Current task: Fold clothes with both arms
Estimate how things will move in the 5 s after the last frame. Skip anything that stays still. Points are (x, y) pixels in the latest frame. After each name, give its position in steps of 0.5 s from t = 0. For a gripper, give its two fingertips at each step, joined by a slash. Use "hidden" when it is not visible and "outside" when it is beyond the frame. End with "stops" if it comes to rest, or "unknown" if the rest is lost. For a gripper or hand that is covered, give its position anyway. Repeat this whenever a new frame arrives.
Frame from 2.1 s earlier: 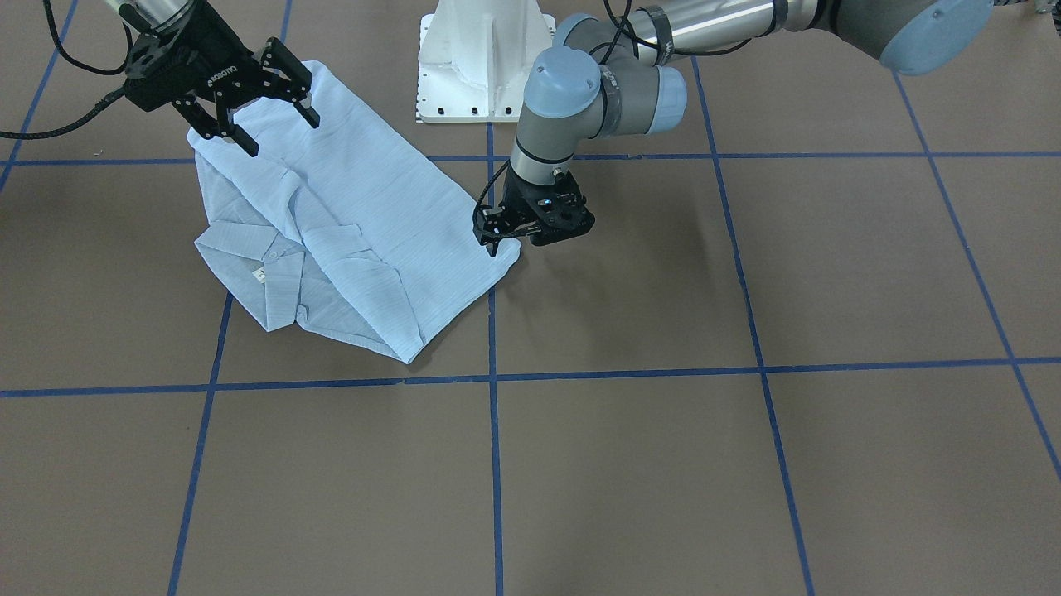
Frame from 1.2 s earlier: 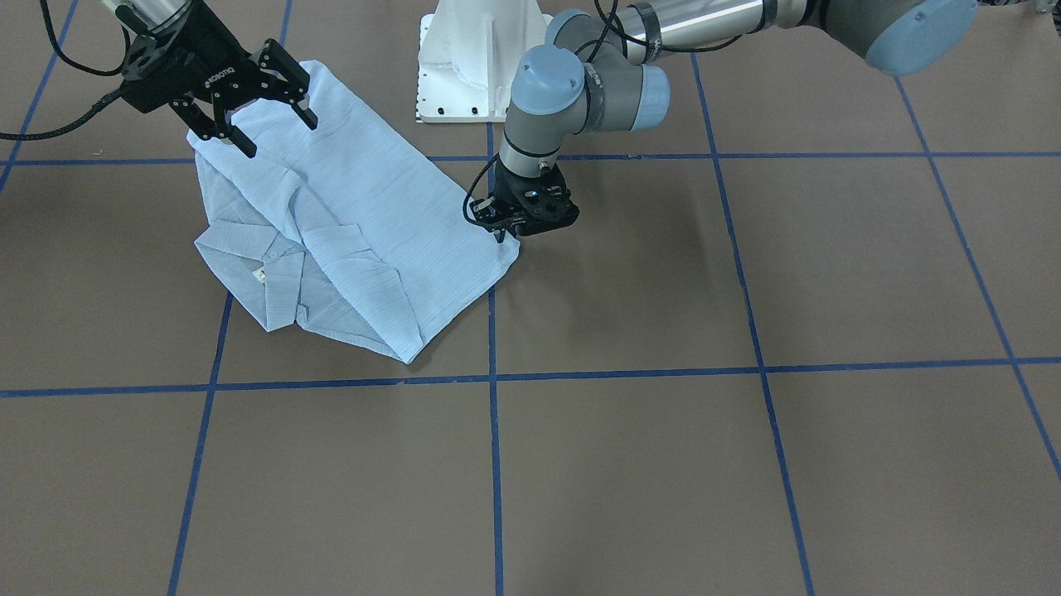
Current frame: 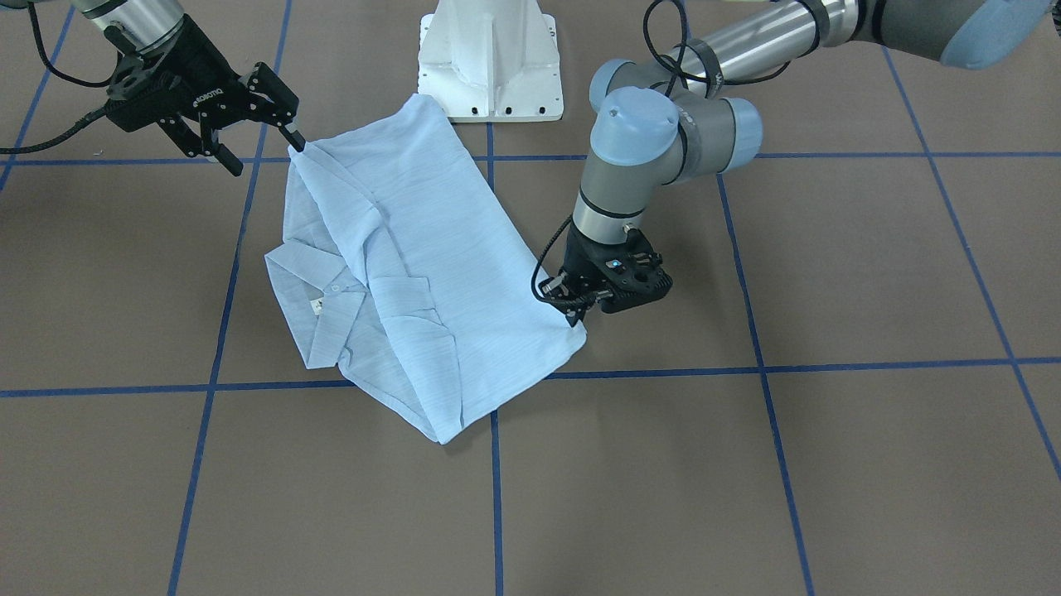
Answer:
light blue shirt: (414, 275) (460, 313) (472, 331) (480, 346) stops
robot's left gripper: (594, 344)/(594, 344) (606, 431)/(606, 431) (602, 475)/(602, 475) (627, 487)/(592, 494) (685, 446)/(624, 454) (712, 343)/(649, 346) (716, 302)/(653, 304) (715, 304)/(652, 306) (708, 304)/(645, 307) (693, 298)/(632, 301) (664, 287)/(604, 289)
robot's right gripper: (298, 157)/(239, 178) (296, 159)/(238, 180) (295, 162)/(236, 183) (303, 172)/(244, 191) (347, 193)/(289, 211) (430, 202)/(372, 215) (450, 210)/(398, 222) (452, 206)/(402, 219) (446, 206)/(396, 218) (427, 213)/(376, 226) (356, 217)/(301, 228)

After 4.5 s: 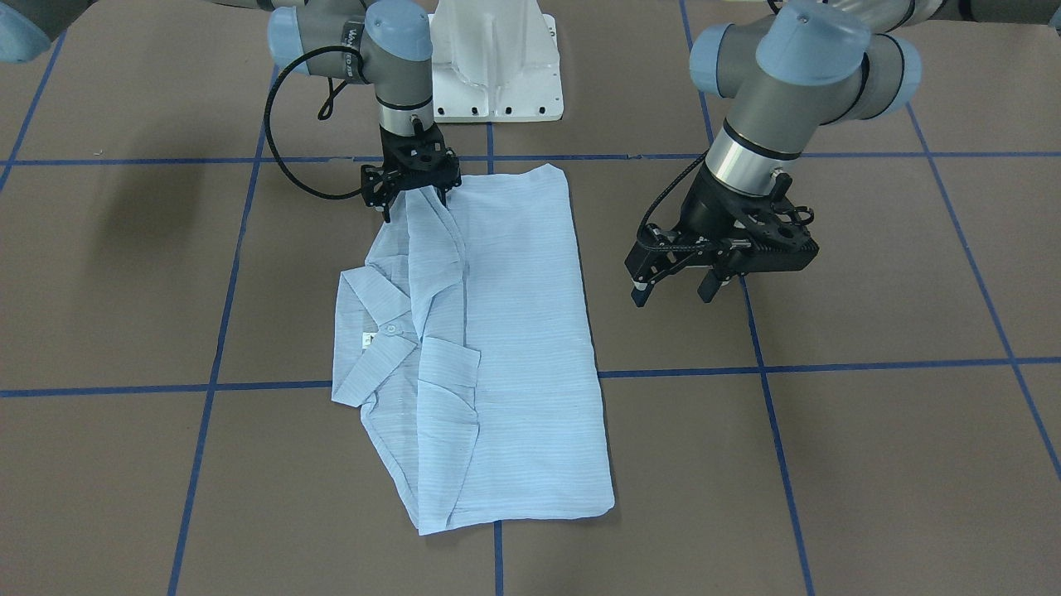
robot's left gripper: (692, 298)/(631, 301) (663, 287)/(603, 289) (655, 283)/(595, 285) (657, 286)/(597, 288) (657, 295)/(599, 296) (655, 296)/(597, 297) (652, 295)/(594, 295) (645, 289)/(586, 289) (627, 277)/(569, 276) (582, 233)/(531, 237) (570, 185)/(523, 195)
robot's right gripper: (425, 214)/(373, 226) (351, 217)/(295, 227) (321, 222)/(260, 232) (400, 259)/(341, 273) (431, 288)/(375, 303) (415, 293)/(360, 308) (393, 301)/(338, 317) (301, 343)/(234, 362) (285, 331)/(216, 354) (285, 275)/(217, 295) (292, 246)/(227, 265)

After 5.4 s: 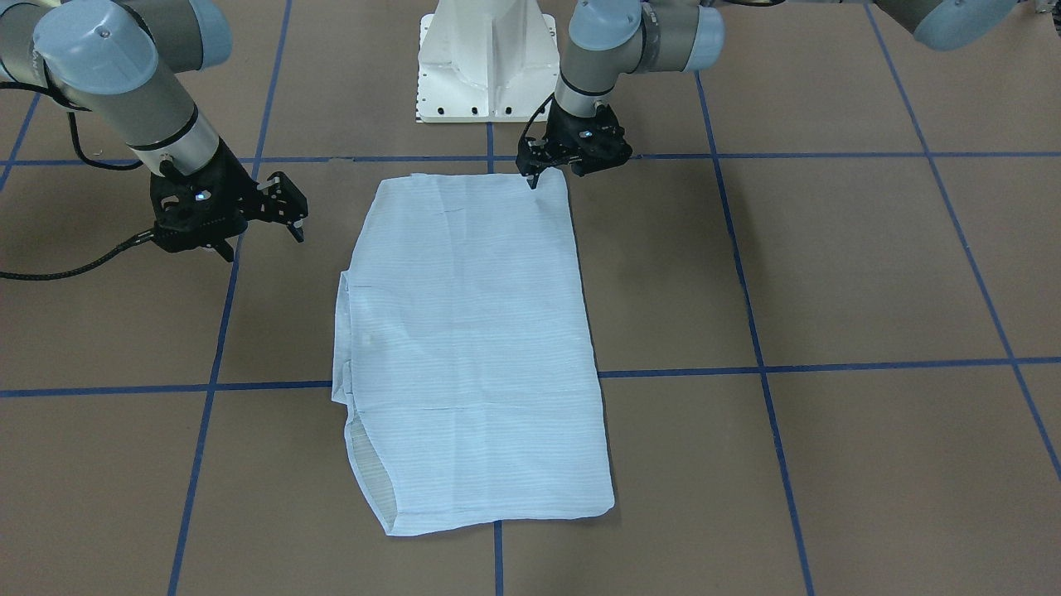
robot's left gripper: (576, 177)/(531, 187) (569, 173)/(531, 182) (562, 175)/(534, 181) (564, 179)/(537, 185) (563, 181)/(538, 187) (553, 182)/(543, 185) stops
robot's right gripper: (299, 240)/(235, 258) (308, 236)/(244, 254) (310, 235)/(246, 254) (310, 235)/(246, 254) (310, 236)/(246, 254) (309, 236)/(246, 254) (318, 232)/(255, 248) (392, 203)/(336, 202) (427, 188)/(380, 175) (426, 188)/(381, 171) (431, 195)/(386, 178)

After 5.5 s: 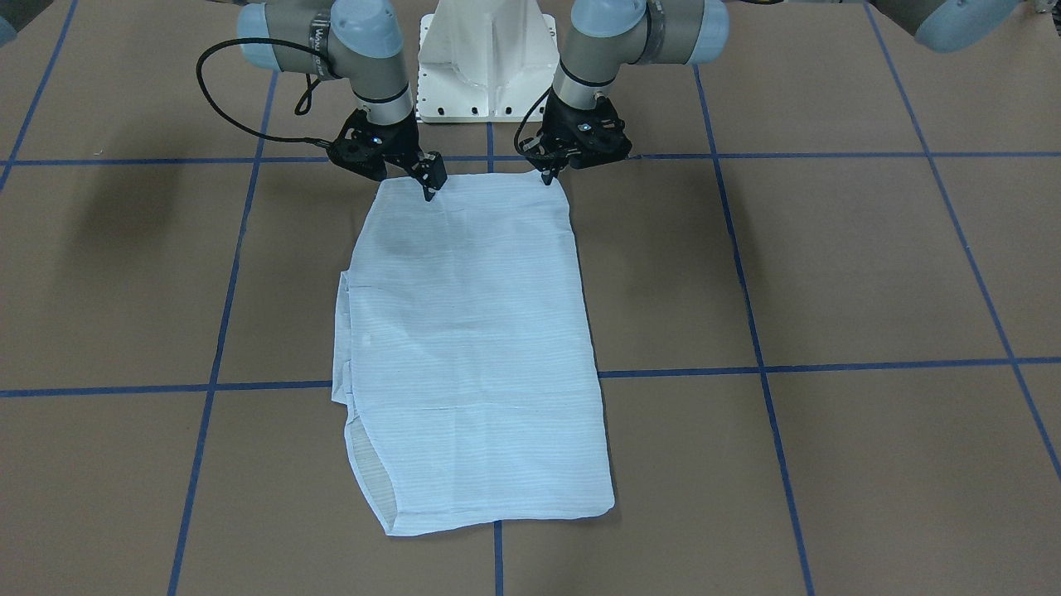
light blue shirt: (474, 353) (474, 353) (474, 353) (474, 354) (474, 354) (474, 352) (475, 313) (477, 273) (478, 256) (478, 284) (479, 308)
robot's left gripper: (546, 184)/(546, 184) (547, 185)/(547, 185) (547, 185)/(547, 185) (548, 186)/(548, 186) (549, 188)/(549, 188) (545, 180)/(545, 180) (546, 134)/(546, 134) (555, 80)/(555, 80) (561, 102)/(561, 102) (570, 188)/(570, 188) (582, 264)/(582, 264)
robot's right gripper: (429, 200)/(385, 182) (431, 203)/(386, 185) (427, 204)/(396, 192) (424, 202)/(404, 194) (420, 198)/(419, 197) (426, 191)/(425, 191) (427, 161)/(426, 161) (434, 94)/(433, 93) (434, 134)/(432, 134) (434, 209)/(433, 209) (418, 267)/(416, 267)

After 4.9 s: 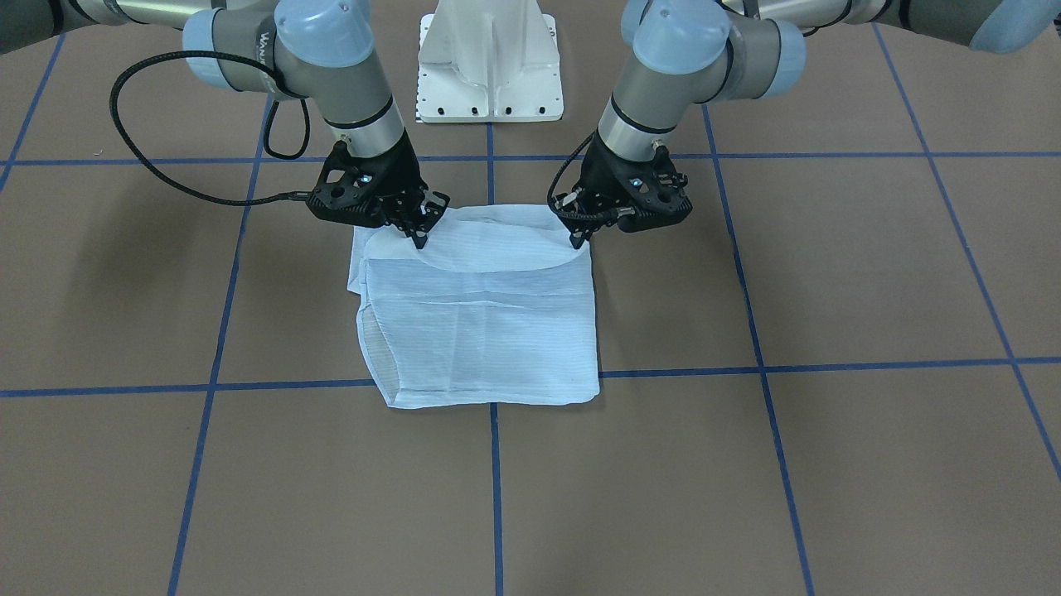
robot's left gripper: (580, 259)/(579, 259) (590, 285)/(589, 285) (588, 304)/(588, 304) (599, 317)/(599, 317) (606, 322)/(591, 326) (648, 332)/(596, 346) (761, 360)/(701, 367) (1011, 373)/(931, 368) outside outside outside
robot's right gripper: (418, 260)/(417, 260) (427, 312)/(426, 312) (436, 329)/(434, 329) (442, 344)/(440, 343) (448, 350)/(434, 348) (462, 348)/(405, 338) (353, 369)/(284, 368) (115, 377)/(28, 391) outside outside outside

